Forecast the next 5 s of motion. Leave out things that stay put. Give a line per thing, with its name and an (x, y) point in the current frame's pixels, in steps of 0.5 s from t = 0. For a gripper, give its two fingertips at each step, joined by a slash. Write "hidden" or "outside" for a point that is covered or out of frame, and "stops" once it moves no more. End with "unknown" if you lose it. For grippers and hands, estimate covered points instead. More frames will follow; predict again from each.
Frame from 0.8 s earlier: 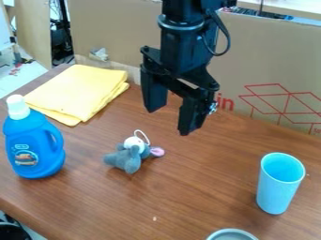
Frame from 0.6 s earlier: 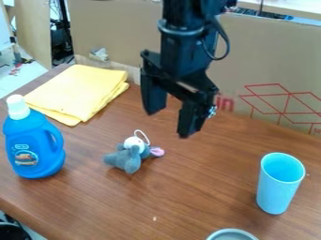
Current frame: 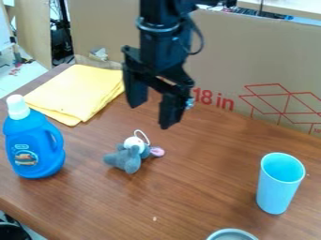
gray plush mouse: (132, 154) (132, 154) (132, 154) (139, 152) (150, 148) (177, 161) (200, 183) (203, 197) (207, 208) (211, 219) (213, 225)
black robot gripper: (139, 105)/(167, 126) (120, 118)/(145, 139) (118, 139)/(143, 157) (126, 148)/(145, 161) (139, 148)/(151, 154) (167, 161)/(175, 164) (190, 179)/(199, 183) (192, 183)/(205, 190) (196, 178)/(215, 191) (200, 173)/(225, 192) (181, 151)/(210, 174)

